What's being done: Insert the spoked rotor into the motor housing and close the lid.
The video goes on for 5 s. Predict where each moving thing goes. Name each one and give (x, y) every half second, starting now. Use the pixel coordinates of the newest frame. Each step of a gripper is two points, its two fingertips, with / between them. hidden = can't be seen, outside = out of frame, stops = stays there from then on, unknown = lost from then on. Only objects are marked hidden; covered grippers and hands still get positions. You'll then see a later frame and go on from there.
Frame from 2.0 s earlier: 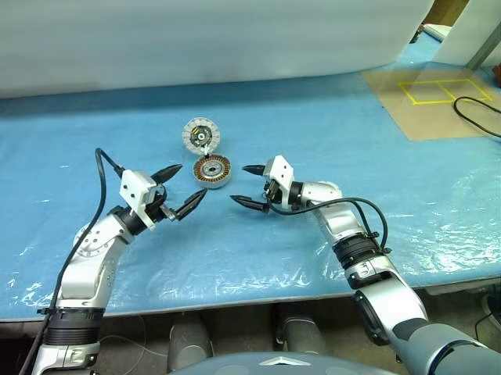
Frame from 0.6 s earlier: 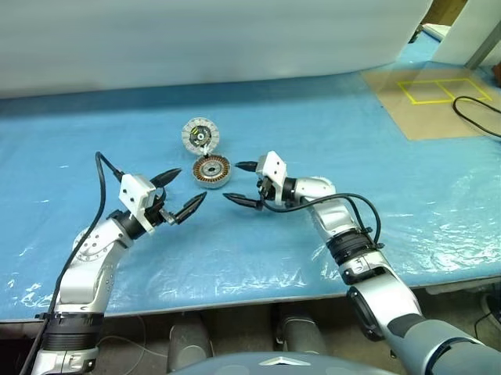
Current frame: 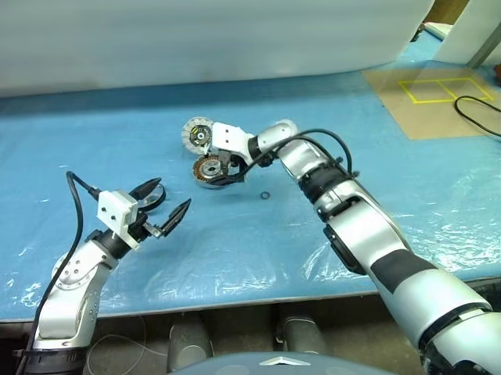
motor housing with copper coils: (212, 171) (212, 171) (212, 171) (212, 171) (212, 171) (212, 171) (212, 171) (210, 176) (207, 191) (206, 204) (206, 206)
round lid with circuit board: (200, 136) (200, 136) (200, 136) (200, 136) (200, 136) (200, 136) (200, 136) (192, 141) (183, 157) (177, 173) (176, 175)
left gripper: (162, 178)/(191, 198) (159, 180)/(189, 200) (154, 183)/(186, 202) (151, 185)/(182, 204) (150, 185)/(182, 204) (149, 183)/(182, 202) (149, 182)/(182, 200) (144, 180)/(178, 199) (138, 182)/(171, 200) (139, 185)/(171, 204) (141, 188)/(171, 209)
right gripper: (211, 155)/(206, 183) (214, 164)/(218, 193) (207, 166)/(210, 194) (206, 168)/(209, 194) (207, 168)/(211, 192) (207, 170)/(210, 190) (206, 171)/(209, 188) (207, 174)/(211, 191) (209, 185)/(213, 203) (209, 194)/(213, 216) (207, 190)/(212, 217)

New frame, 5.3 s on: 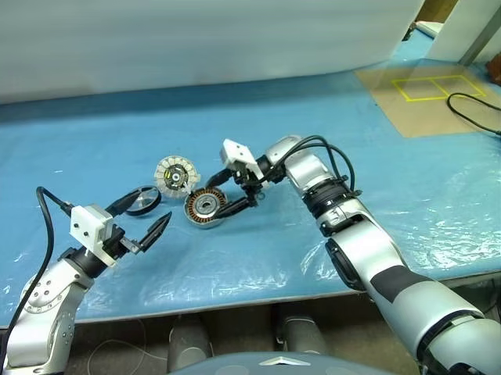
small black ring: (260, 195) (260, 195) (261, 195) (262, 195) (265, 194) (259, 194) (233, 198) (207, 202) stops
left gripper: (142, 190)/(171, 212) (158, 195)/(187, 218) (170, 200)/(197, 223) (176, 201)/(203, 224) stops
right gripper: (205, 187)/(212, 218) (236, 151)/(226, 174) (259, 163)/(243, 182) (263, 179)/(247, 198) (265, 185)/(255, 198) (259, 189)/(255, 196) (232, 193)/(229, 201) (205, 197)/(204, 206) stops

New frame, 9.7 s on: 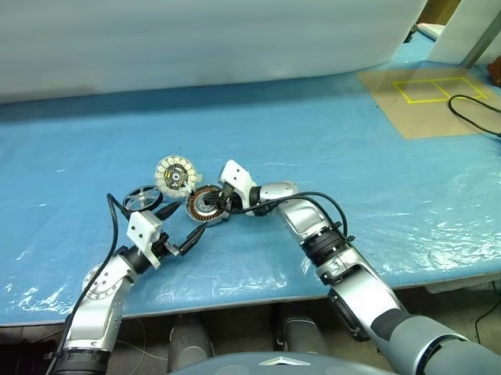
left gripper: (182, 202)/(207, 223) (181, 202)/(207, 223) (179, 203)/(206, 224) (175, 205)/(202, 226) (171, 208)/(198, 228) (158, 216)/(186, 229) (146, 224)/(175, 229) (132, 230)/(162, 231) (104, 171)/(131, 191) (112, 162)/(125, 187) (128, 173)/(133, 196)
right gripper: (205, 195)/(203, 200) (203, 198)/(201, 202) (202, 196)/(199, 201) (200, 190)/(197, 195) (197, 185)/(195, 190) (200, 184)/(197, 197) (206, 184)/(203, 208) (211, 185)/(208, 217) (208, 188)/(205, 220) (214, 183)/(209, 216) (213, 180)/(205, 212)

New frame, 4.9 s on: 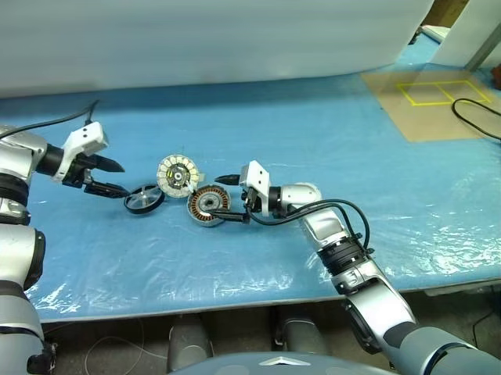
left gripper: (125, 171)/(132, 195) (134, 177)/(139, 199) (132, 167)/(137, 191) (135, 158)/(136, 184) (144, 168)/(137, 197) (145, 173)/(134, 202) (146, 168)/(136, 197) (149, 170)/(140, 198) (153, 173)/(145, 200) (155, 173)/(147, 200) (157, 172)/(150, 199)
right gripper: (214, 180)/(205, 211) (207, 182)/(201, 216) (197, 190)/(187, 222) (192, 192)/(179, 225) (194, 192)/(180, 223) (193, 193)/(178, 224) (192, 194)/(175, 224) (194, 193)/(176, 223) (196, 193)/(179, 222) stops

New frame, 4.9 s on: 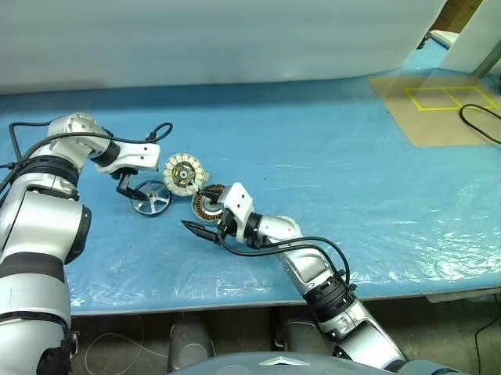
black spoked rotor: (151, 198) (152, 195) (147, 198) (149, 198) (149, 199) (149, 200) (140, 189) (135, 170) (135, 144) (154, 146) (183, 171)
left gripper: (157, 171)/(149, 199) (157, 178)/(151, 196) (152, 182)/(144, 201) (154, 182)/(146, 200) (153, 190)/(146, 208) (153, 190)/(146, 205) (144, 178)/(139, 195) (138, 157)/(134, 176) (135, 132)/(136, 151) (152, 133)/(152, 152) (183, 158)/(180, 177)
right gripper: (198, 192)/(181, 220) (199, 194)/(182, 223) (199, 194)/(182, 223) (200, 194)/(182, 222) (200, 195)/(183, 223) (200, 195)/(184, 223) (202, 195)/(185, 224) (204, 196)/(186, 223) (213, 188)/(199, 219) (223, 186)/(210, 217) (234, 181)/(220, 212)

